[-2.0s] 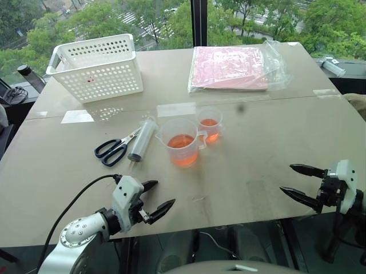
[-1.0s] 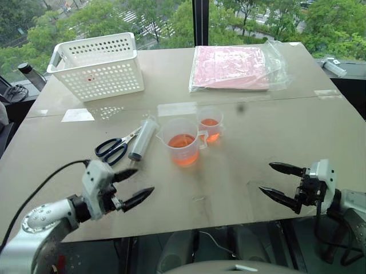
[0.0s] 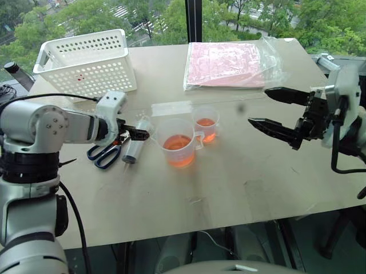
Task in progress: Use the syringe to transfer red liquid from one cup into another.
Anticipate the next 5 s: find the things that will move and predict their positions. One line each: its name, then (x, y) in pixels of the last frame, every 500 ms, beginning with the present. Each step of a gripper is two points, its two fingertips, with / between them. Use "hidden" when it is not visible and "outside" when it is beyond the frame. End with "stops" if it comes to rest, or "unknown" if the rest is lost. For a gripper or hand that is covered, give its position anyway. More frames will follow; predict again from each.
large clear plastic syringe: (138, 142) (138, 142) (138, 142) (137, 142) (139, 142) (142, 90) (158, 54) (170, 86) (175, 107) (180, 120) (176, 117)
left gripper: (135, 128)/(150, 135) (135, 133)/(154, 145) (133, 135)/(155, 144) (133, 130)/(154, 137) (139, 129)/(151, 135) (144, 75)/(153, 78) (153, 31)/(167, 34) (168, 66)/(182, 75) (174, 90)/(188, 101) (180, 106)/(192, 116) (174, 102)/(188, 110)
right gripper: (264, 91)/(248, 119) (252, 99)/(239, 132) (249, 102)/(237, 137) (247, 103)/(234, 139) (247, 104)/(234, 138) (247, 102)/(234, 136) (251, 58)/(232, 86) (234, 18)/(211, 36) (215, 34)/(194, 50) (204, 57)/(183, 72) (191, 78)/(174, 93)

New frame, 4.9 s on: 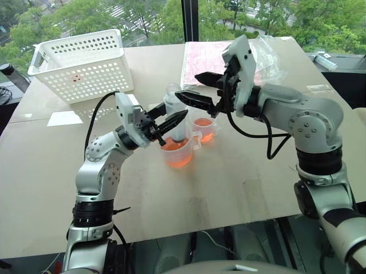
large clear plastic syringe: (176, 117) (173, 118) (169, 118) (171, 120) (169, 120) (168, 116) (170, 116) (168, 107) (169, 60) (180, 68) (191, 76)
left gripper: (175, 102)/(188, 110) (172, 103)/(185, 111) (167, 104)/(181, 111) (169, 107)/(182, 114) (166, 107)/(180, 114) (165, 105)/(179, 112) (168, 106)/(182, 114) (166, 98)/(180, 106) (164, 46)/(182, 53) (176, 55)/(193, 63) (189, 65)/(204, 74)
right gripper: (194, 76)/(174, 93) (178, 87)/(174, 91) (172, 87)/(169, 91) (172, 89)/(169, 94) (169, 88)/(166, 93) (168, 81)/(165, 85) (172, 80)/(170, 84) (192, 73)/(183, 86) (205, 60)/(197, 70) (205, 52)/(195, 63) (204, 44)/(193, 55)

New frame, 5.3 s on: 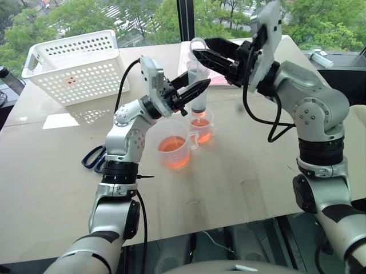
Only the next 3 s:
large clear plastic syringe: (198, 81) (198, 86) (201, 92) (198, 84) (176, 55) (140, 70) (129, 137)
left gripper: (196, 70)/(210, 80) (197, 74)/(211, 83) (200, 77)/(213, 86) (196, 69)/(210, 77) (170, 37)/(187, 42) (135, 50)/(151, 54) (132, 121)/(142, 126)
right gripper: (204, 39)/(192, 51) (203, 47)/(199, 51) (205, 56)/(202, 61) (212, 58)/(200, 70) (232, 61)/(214, 77) (261, 92)/(248, 107) (274, 130)/(264, 147)

